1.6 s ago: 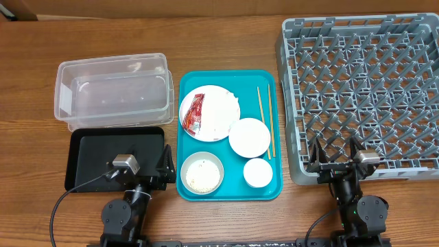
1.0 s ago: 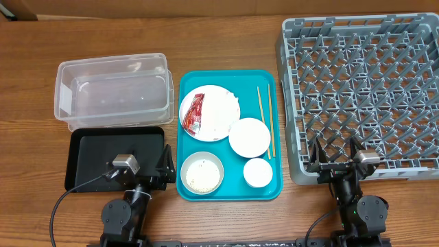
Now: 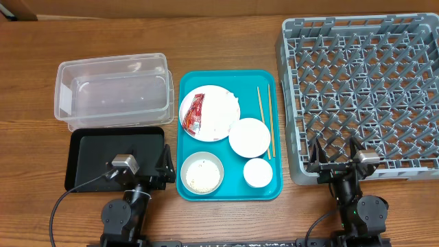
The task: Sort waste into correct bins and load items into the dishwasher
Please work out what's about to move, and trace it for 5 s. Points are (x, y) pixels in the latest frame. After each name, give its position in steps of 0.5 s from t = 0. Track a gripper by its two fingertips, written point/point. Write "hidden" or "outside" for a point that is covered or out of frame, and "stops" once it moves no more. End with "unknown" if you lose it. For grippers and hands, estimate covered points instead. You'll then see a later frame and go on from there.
white cup: (258, 172) (258, 172) (258, 172) (258, 172) (258, 172) (258, 172) (252, 161) (244, 138) (243, 125) (251, 127) (272, 128)
robot's left gripper: (136, 146)/(167, 146) (149, 143)/(179, 150) (138, 141)/(172, 142) (158, 124)/(190, 123) (203, 160)/(229, 166) (237, 164)/(258, 171) (240, 175)/(241, 175) (219, 126)/(219, 126) (227, 123)/(227, 123) (235, 131)/(235, 131) (222, 131)/(237, 130)
robot's right gripper: (316, 139)/(351, 138) (293, 153)/(323, 138) (297, 158)/(328, 141) (295, 134)/(327, 125) (291, 127)/(322, 125) (291, 128)/(322, 127) (291, 129)/(322, 128) (282, 128)/(308, 122) (250, 154)/(255, 124) (245, 149)/(249, 124) (271, 132)/(285, 121)

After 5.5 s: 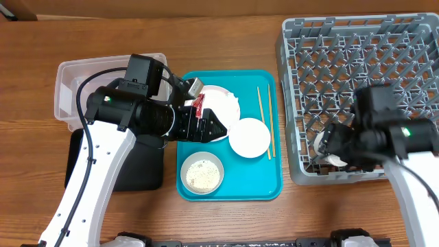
white cup: (331, 148) (318, 155) stops
grey bowl: (202, 173) (202, 173) (202, 173) (202, 173) (178, 163) (154, 153) (142, 150) (138, 145) (144, 140) (151, 134) (148, 135)
white rice: (202, 176) (202, 176) (202, 176) hidden hidden (152, 156) (136, 162) (127, 169) (127, 166) stops
robot's left gripper: (199, 132)/(225, 132) (191, 138)/(220, 137) (200, 168)/(220, 170) (214, 174)/(227, 177) (210, 181)/(210, 181) (172, 142)/(172, 142) (142, 136)/(142, 136) (136, 133)/(136, 133) (135, 129)/(135, 129) (151, 128)/(151, 128) (145, 127)/(145, 127)
robot's right gripper: (322, 145)/(350, 156) (310, 145)/(346, 159) (310, 109)/(344, 121) (309, 113)/(343, 125) stops

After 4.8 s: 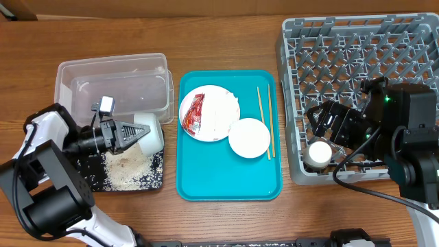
grey bowl: (150, 134) (146, 136) (156, 136) (167, 136) hidden (202, 173) stops
robot's left gripper: (148, 127)/(148, 127) (144, 125)/(144, 125) (149, 131)/(149, 131) (196, 152)/(196, 152) (224, 174)/(224, 174) (208, 154)/(235, 158) (195, 122)/(227, 122) (193, 130)/(224, 132) (191, 135)/(220, 137) (178, 130)/(210, 131) (184, 120)/(216, 123)
robot's right gripper: (309, 113)/(343, 125) (309, 114)/(343, 125) (309, 113)/(343, 125) (309, 113)/(343, 124) (309, 112)/(343, 123) (309, 112)/(343, 123) (309, 113)/(343, 125) (304, 112)/(337, 124) (282, 123)/(314, 124) stops

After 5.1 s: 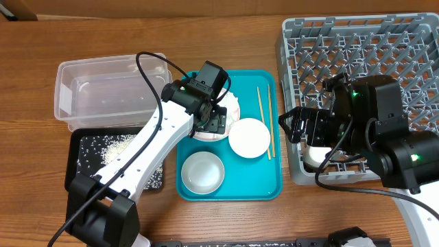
red wrapper: hidden (193, 114) (193, 114) (193, 114) (194, 115) (194, 118) (195, 121) (172, 107) (144, 95) (148, 95) (148, 95)
robot's left gripper: (183, 121)/(216, 124) (183, 111)/(215, 115) (186, 117)/(209, 121) (179, 116)/(202, 120) (197, 125)/(197, 125) (186, 94)/(205, 96) (191, 119)/(191, 119) (166, 86)/(166, 86) (134, 93)/(148, 90) (205, 93)/(230, 96) (217, 125)/(218, 125)

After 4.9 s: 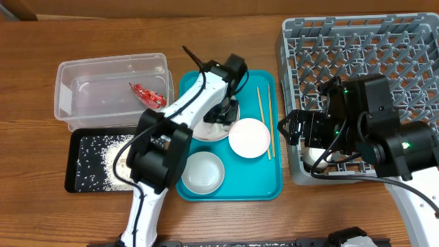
crumpled white napkin: (223, 117) (197, 95) (121, 108) hidden hidden hidden hidden hidden (131, 107) stops
robot's left gripper: (215, 123)/(223, 124) (187, 95)/(187, 95) (107, 102)/(133, 94) (125, 98)/(154, 92) (140, 125)/(183, 125) (136, 125)/(185, 123) (137, 125)/(185, 124) (133, 104)/(181, 97) (129, 93)/(170, 91) (124, 139)/(161, 139) (135, 146)/(168, 146)
robot's right gripper: (280, 127)/(313, 131) (280, 127)/(313, 131) (280, 127)/(313, 131) (280, 126)/(313, 129) (302, 129)/(339, 130) (302, 130)/(340, 132) (296, 125)/(333, 129) (289, 123)/(326, 127) stops

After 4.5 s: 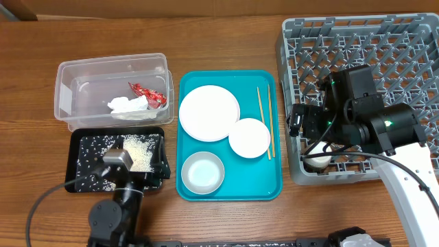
pinkish-white bowl: (249, 138) (249, 138) (249, 138) (249, 138) (249, 138) (247, 145) (276, 108) (358, 76) (381, 84) (383, 83) (374, 90)
robot's left gripper: (124, 139)/(161, 139) (135, 146)/(168, 146) stops
robot's right gripper: (287, 123)/(324, 128) (287, 123)/(324, 128) (287, 123)/(324, 128) (259, 123)/(289, 125) (255, 140)/(274, 142) (267, 149)/(267, 149) (307, 109)/(308, 109) (388, 95)/(388, 95) (392, 103)/(392, 104) (393, 97)/(393, 97) (391, 99)/(392, 99)

